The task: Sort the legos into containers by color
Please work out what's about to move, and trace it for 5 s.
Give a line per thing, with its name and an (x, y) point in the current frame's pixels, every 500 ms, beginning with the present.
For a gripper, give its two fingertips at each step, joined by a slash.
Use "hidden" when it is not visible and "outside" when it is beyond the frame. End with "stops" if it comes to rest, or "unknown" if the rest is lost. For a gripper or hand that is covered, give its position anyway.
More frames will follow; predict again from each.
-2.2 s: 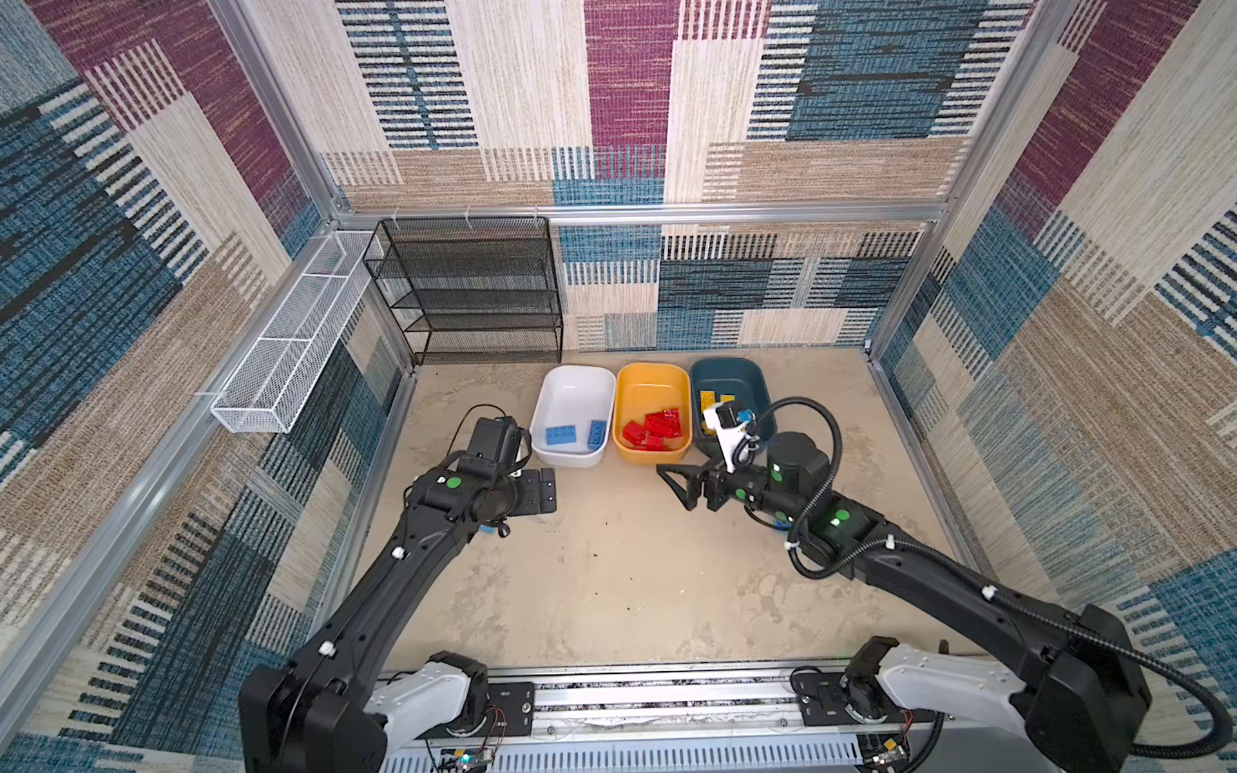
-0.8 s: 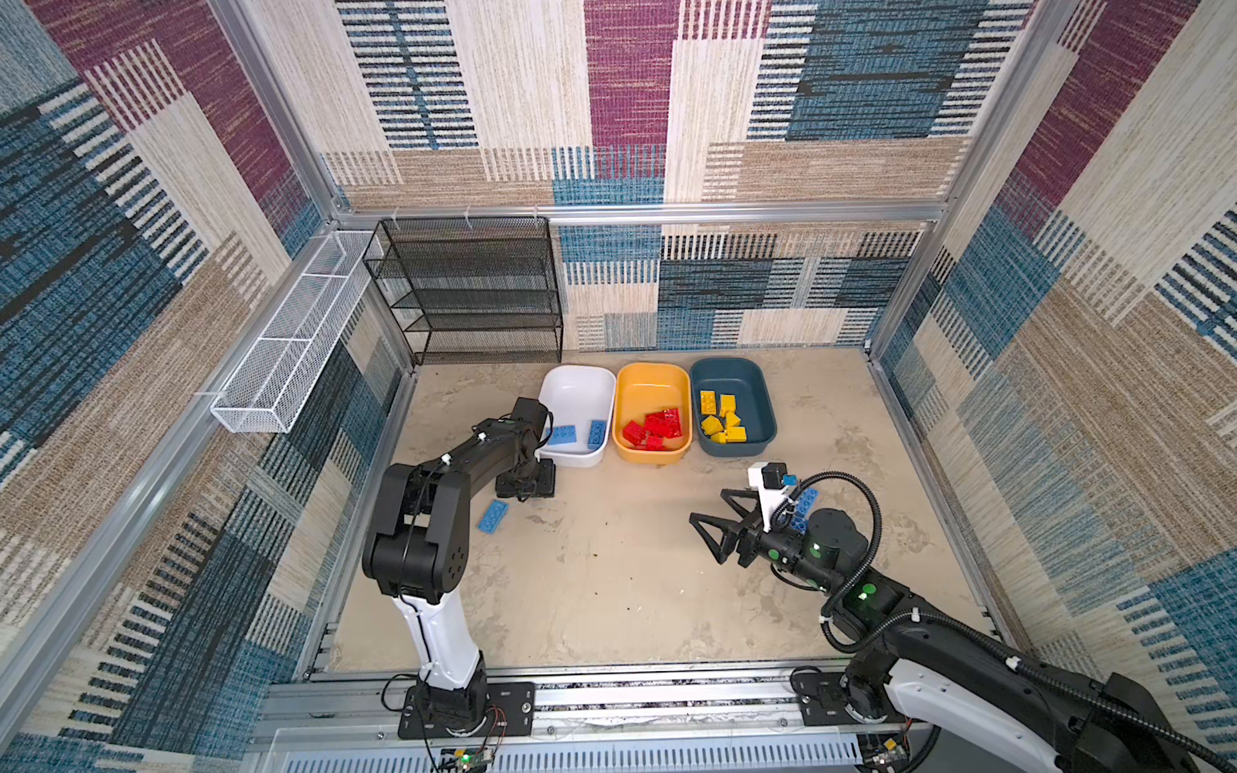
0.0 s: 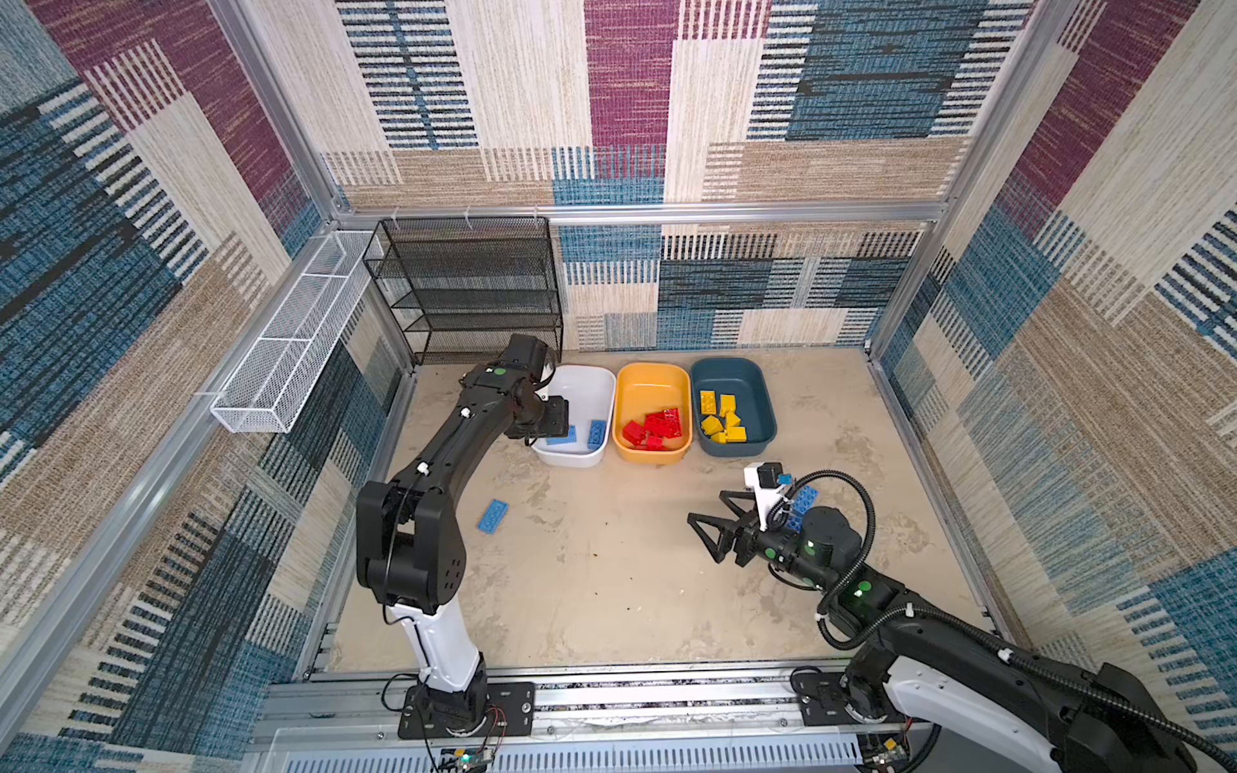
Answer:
left gripper: (562, 408)/(559, 433) (577, 399)/(572, 426) (584, 398)/(579, 425) (588, 393)/(585, 421) (585, 400)/(584, 434) (590, 431)/(588, 470) (603, 470)/(597, 512) (617, 508)/(607, 555) (622, 508)/(612, 552) (629, 501)/(620, 543) (603, 500)/(596, 546)
right gripper: (686, 516)/(719, 562) (697, 514)/(727, 562) (703, 520)/(733, 569) (705, 512)/(735, 562) (716, 489)/(736, 536) (729, 483)/(741, 526) (744, 490)/(748, 528) (758, 497)/(756, 531) (765, 495)/(761, 529) (770, 481)/(766, 515) (734, 454)/(734, 488)

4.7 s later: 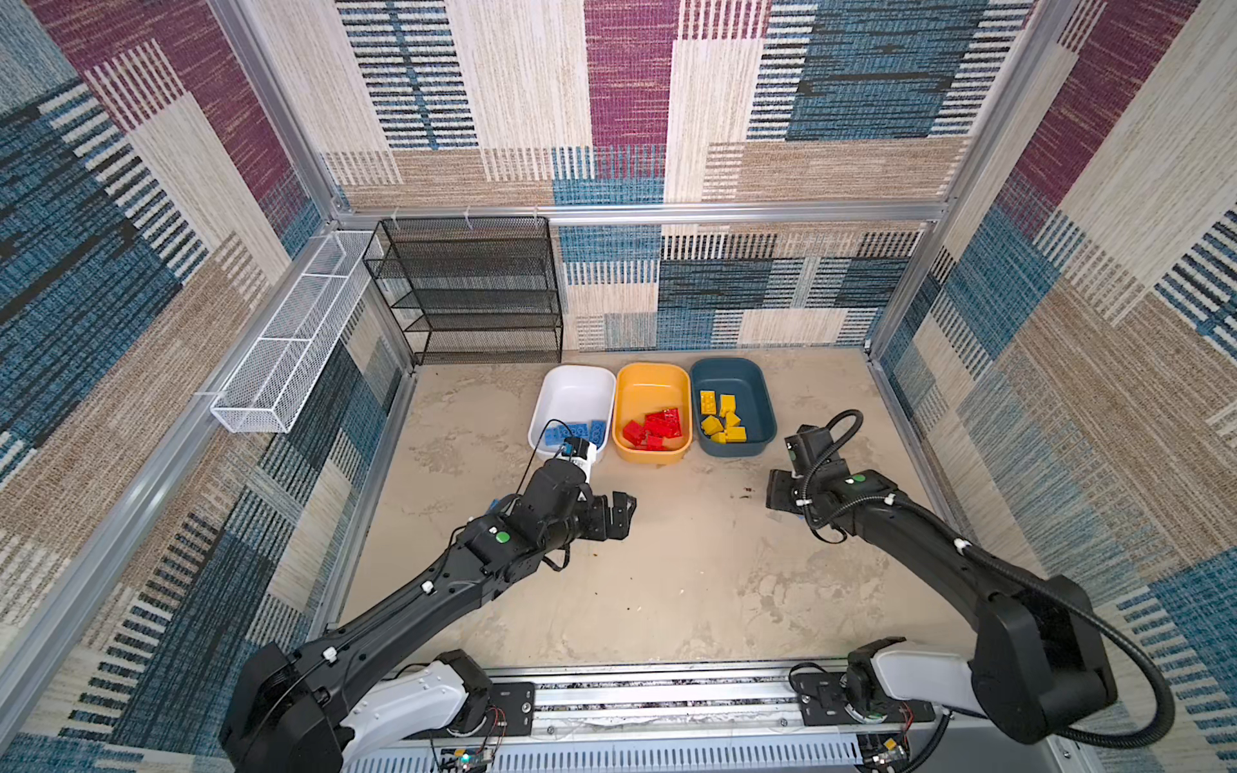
left gripper: (632, 497)/(624, 537) (584, 502)/(577, 552) (535, 508)/(530, 566) (534, 516)/(528, 576) (530, 516)/(522, 578) (530, 516)/(522, 577) (532, 514)/(528, 572) (533, 510)/(529, 564) (529, 504)/(526, 553) (518, 481)/(526, 520) (516, 488)/(527, 516)
right gripper: (771, 472)/(767, 506) (709, 443)/(712, 475) (647, 414)/(657, 444) (578, 408)/(590, 437) (537, 408)/(549, 437) (551, 406)/(560, 435) (551, 405)/(561, 434) (564, 397)/(578, 428) (622, 438)/(642, 476) (671, 485)/(694, 533) (676, 506)/(701, 552)

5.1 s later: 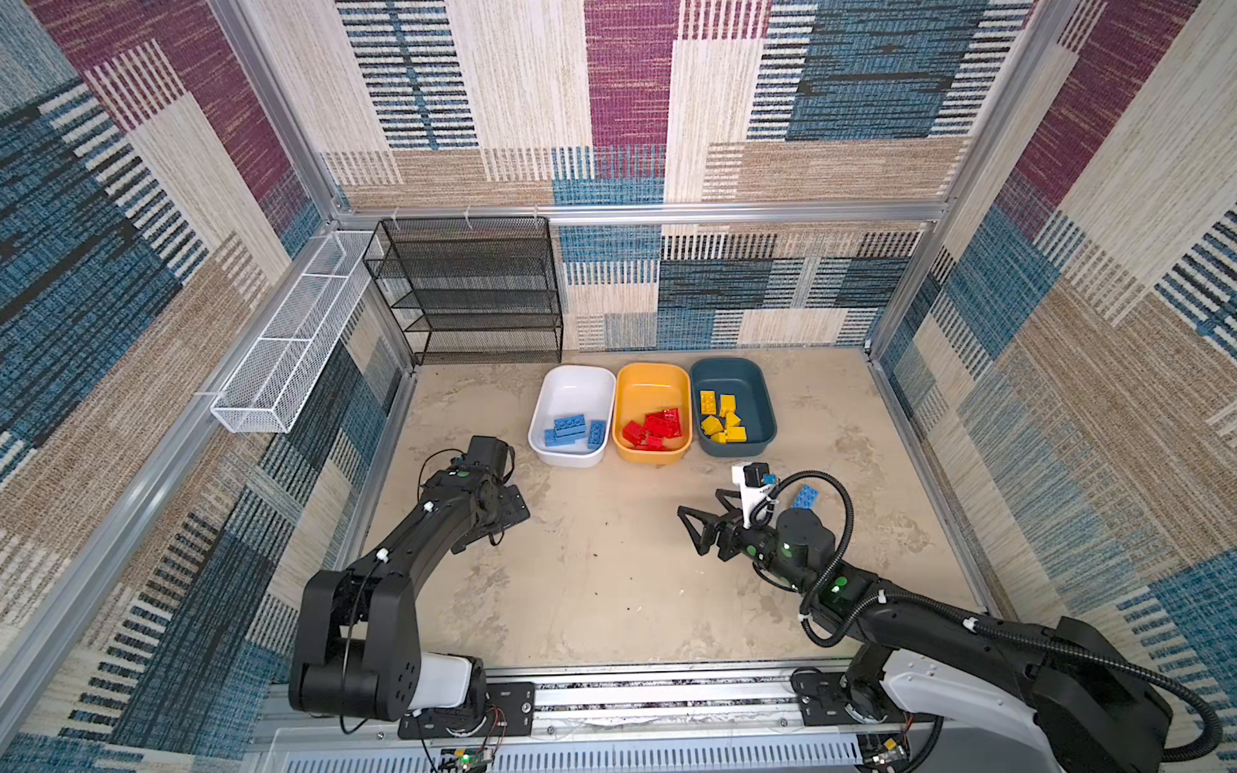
blue lego brick: hidden hidden (497, 514) (501, 510) (505, 510) (509, 510) (515, 509) (518, 487) (535, 437) (563, 412) (576, 407)
left gripper: (516, 489)/(528, 516) (531, 507)/(474, 536) (530, 498)/(477, 525) (532, 491)/(478, 520) (537, 495)/(484, 521) (542, 498)/(490, 521) (546, 500)/(495, 520) (548, 479)/(497, 497) (557, 429)/(516, 446) (581, 405)/(541, 419) (593, 392)/(548, 407)

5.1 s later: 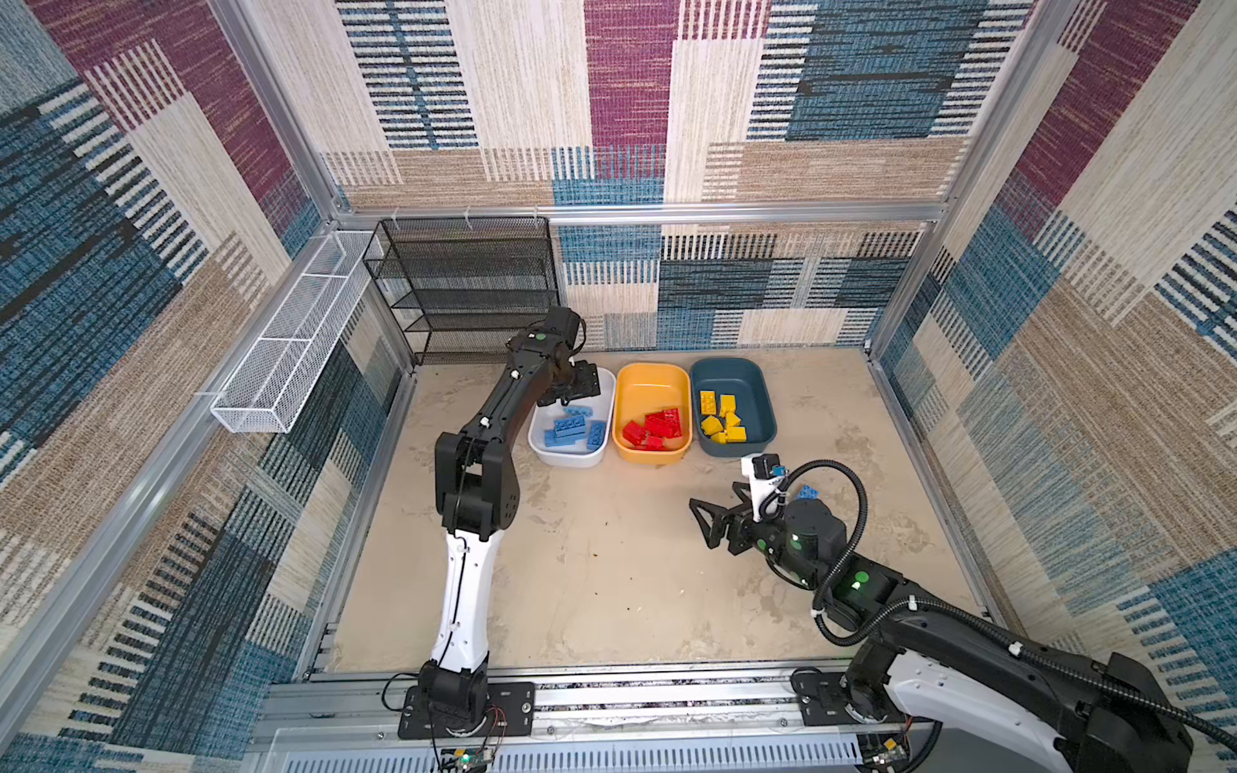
blue lego brick: (802, 502) hidden hidden hidden hidden (802, 502) (799, 501) (794, 499) hidden (670, 406) (604, 389)
left gripper: (595, 390)/(549, 406) (597, 374)/(589, 403) (576, 413)/(576, 454) (553, 471)/(549, 517) (551, 497)/(543, 545) (556, 505)/(543, 553) (557, 506)/(542, 556) (553, 505)/(540, 556) (543, 512)/(530, 567) (538, 523)/(522, 580) (539, 526)/(524, 582)
right gripper: (688, 499)/(711, 549) (699, 481)/(719, 531) (737, 473)/(746, 515) (775, 475)/(771, 509) (789, 473)/(779, 504) (787, 475)/(779, 503) (785, 474)/(778, 503) (779, 465)/(776, 494) (730, 431)/(740, 461) (662, 402)/(679, 431) (600, 385)/(611, 410)

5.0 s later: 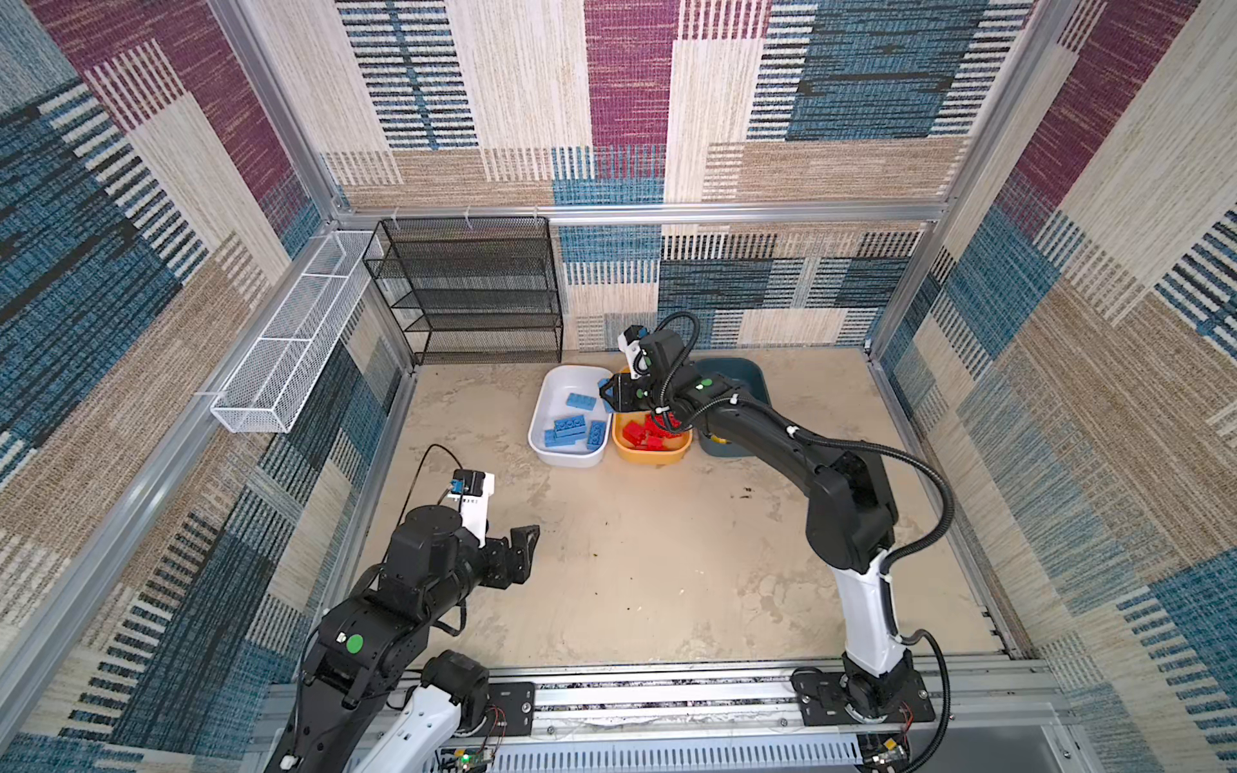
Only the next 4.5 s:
left gripper: (539, 526)/(524, 582) (539, 526)/(524, 582) (534, 523)/(522, 577) (522, 510)/(521, 557) (509, 480)/(517, 517) (506, 454)/(514, 485) (517, 474)/(523, 509) (524, 487)/(530, 525) (508, 454)/(516, 491) (511, 456)/(518, 494)
right gripper: (601, 385)/(613, 410) (586, 388)/(594, 410) (587, 386)/(594, 411) (654, 405)/(666, 438) (768, 451)/(763, 486) (802, 448)/(789, 485) (795, 467)/(787, 506) (791, 478)/(786, 519) (806, 441)/(796, 481) (801, 444)/(793, 484)

